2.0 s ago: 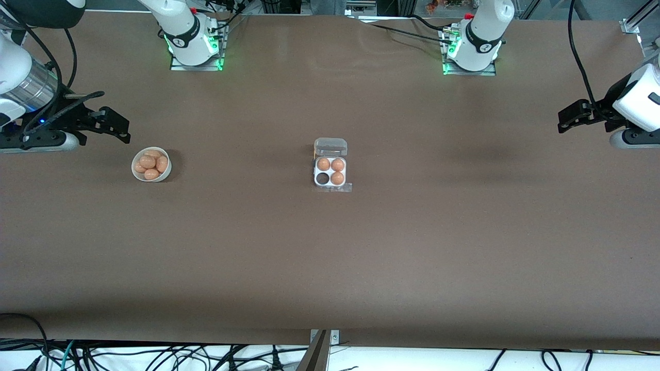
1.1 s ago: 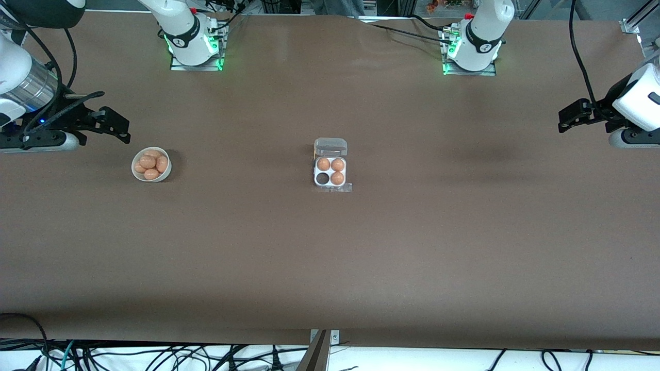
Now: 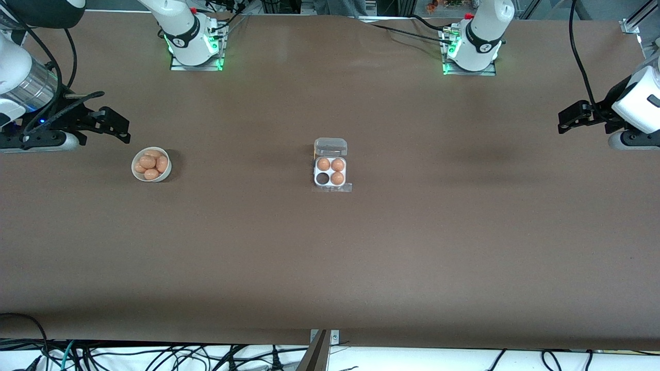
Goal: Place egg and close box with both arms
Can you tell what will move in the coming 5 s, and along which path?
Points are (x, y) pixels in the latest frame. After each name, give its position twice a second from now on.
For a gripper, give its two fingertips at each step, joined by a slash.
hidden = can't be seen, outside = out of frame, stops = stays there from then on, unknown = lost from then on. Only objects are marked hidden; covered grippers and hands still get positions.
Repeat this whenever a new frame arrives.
robot's right gripper: (87, 141)/(127, 140) (87, 141)/(127, 140) (87, 141)/(127, 140) (87, 141)/(127, 140) (99, 152)/(137, 152) (119, 166)/(150, 168) (133, 163)/(161, 165) (134, 162)/(161, 163) (136, 164)/(161, 165) (141, 164)/(158, 165) (143, 165)/(156, 165)

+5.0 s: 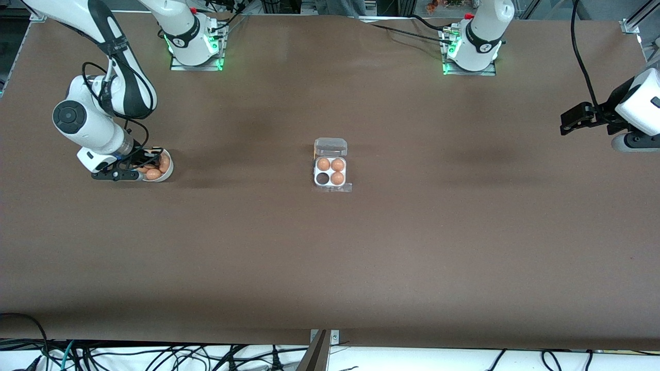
brown egg: (147, 162) (146, 161) (144, 161) (157, 160) (206, 158) (256, 155) (288, 164) (316, 174) (322, 178) stops
robot's left gripper: (564, 131)/(607, 130) (563, 131)/(607, 130) (563, 131)/(607, 130) (563, 131)/(607, 130) (563, 131)/(607, 130) (563, 131)/(607, 130) (563, 131)/(607, 130) (563, 131)/(607, 130) (563, 131)/(607, 130) (557, 134)/(600, 133) (542, 136)/(585, 137)
robot's right gripper: (143, 165)/(156, 165) (141, 166)/(154, 167) (132, 163)/(147, 164) (140, 165)/(155, 166) (192, 164)/(207, 167) (247, 157)/(261, 161) (289, 156)/(302, 162) (305, 169)/(318, 175) (312, 169)/(325, 175) (316, 171)/(328, 177) (317, 174)/(328, 180)

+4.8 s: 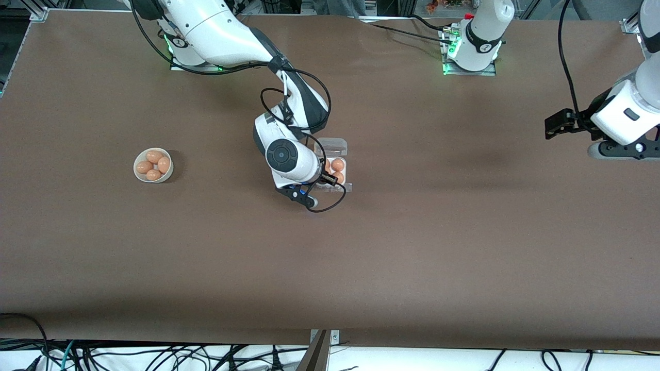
clear plastic egg box lid: (330, 147) (330, 147) (330, 147) (330, 147) (330, 147) (330, 147) (330, 148) (330, 149) (330, 150) (330, 166) (330, 170)
robot's left gripper: (548, 135)/(591, 135) (538, 136)/(580, 138) (514, 134)/(551, 138) (461, 130)/(473, 131) (409, 120)/(411, 120) (372, 120)/(373, 119) (349, 119)/(350, 119) (340, 126)/(341, 125) (334, 130)/(336, 130) (338, 149)/(341, 149) (382, 189)/(402, 186)
robot's right gripper: (317, 173)/(328, 179) (314, 174)/(330, 182) (313, 175)/(336, 187) (287, 197)/(314, 203) (230, 205)/(260, 208) (174, 203)/(209, 201) (94, 155)/(131, 156) (66, 137)/(105, 138) (71, 143)/(112, 142) stops

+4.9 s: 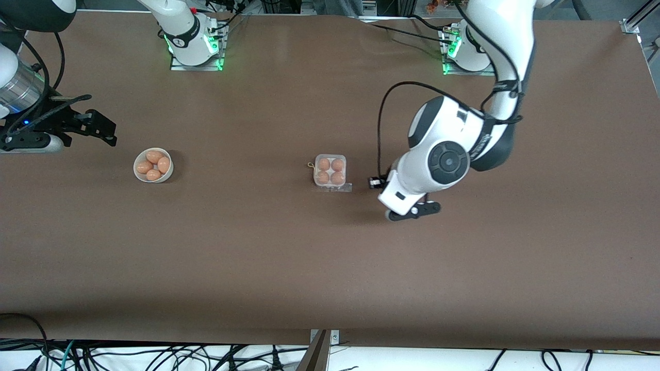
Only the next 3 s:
robot's left gripper: (374, 183)/(390, 180) (435, 215)/(470, 206) (505, 218)/(543, 209) (571, 177)/(612, 169) (545, 141)/(584, 136) (544, 134)/(583, 130) unknown

